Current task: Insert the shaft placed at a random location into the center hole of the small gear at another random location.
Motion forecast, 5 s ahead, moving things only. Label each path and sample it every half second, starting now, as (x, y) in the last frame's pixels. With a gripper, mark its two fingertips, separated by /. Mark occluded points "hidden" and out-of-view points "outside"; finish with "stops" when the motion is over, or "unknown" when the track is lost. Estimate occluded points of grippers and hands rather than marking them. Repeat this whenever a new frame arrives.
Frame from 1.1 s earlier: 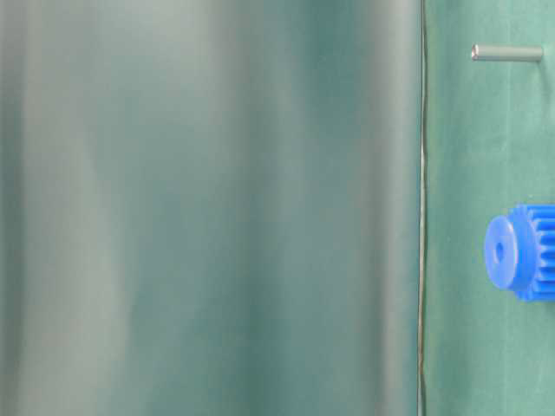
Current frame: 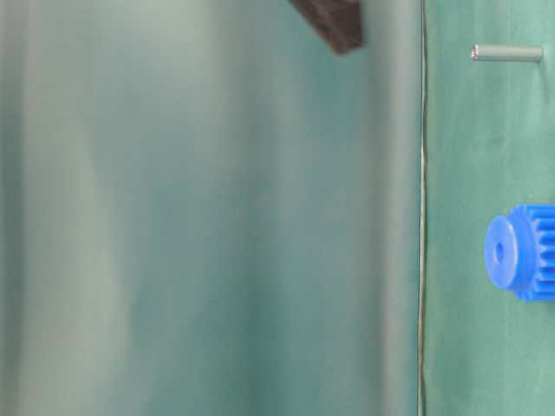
silver metal shaft: (507, 54) (507, 54) (507, 54) (491, 56) (450, 62) (424, 73) (436, 157) (446, 244) (460, 252) (485, 252) (505, 252)
black robot gripper: (345, 52)/(357, 45) (397, 55)/(403, 48) (448, 59)/(448, 51) (462, 62)/(459, 55) (419, 67)/(416, 59) (394, 79)/(392, 72) (404, 164)/(403, 155) (414, 251)/(413, 242) (428, 260)/(426, 251) (453, 260)/(451, 251) (472, 261)/(470, 252)

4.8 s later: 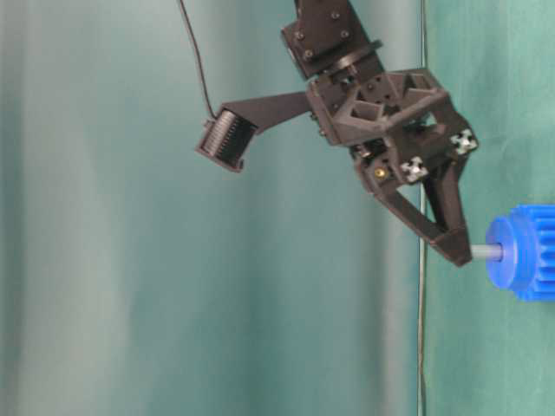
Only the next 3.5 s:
silver metal shaft: (497, 252) (515, 252) (521, 253) (523, 253) stops
black robot gripper: (465, 261)/(463, 252) (483, 262)/(481, 253) (488, 262)/(486, 253) (480, 263)/(475, 252) (464, 266)/(453, 250) (444, 260)/(430, 241) (408, 210)/(396, 197) (373, 161)/(363, 153)

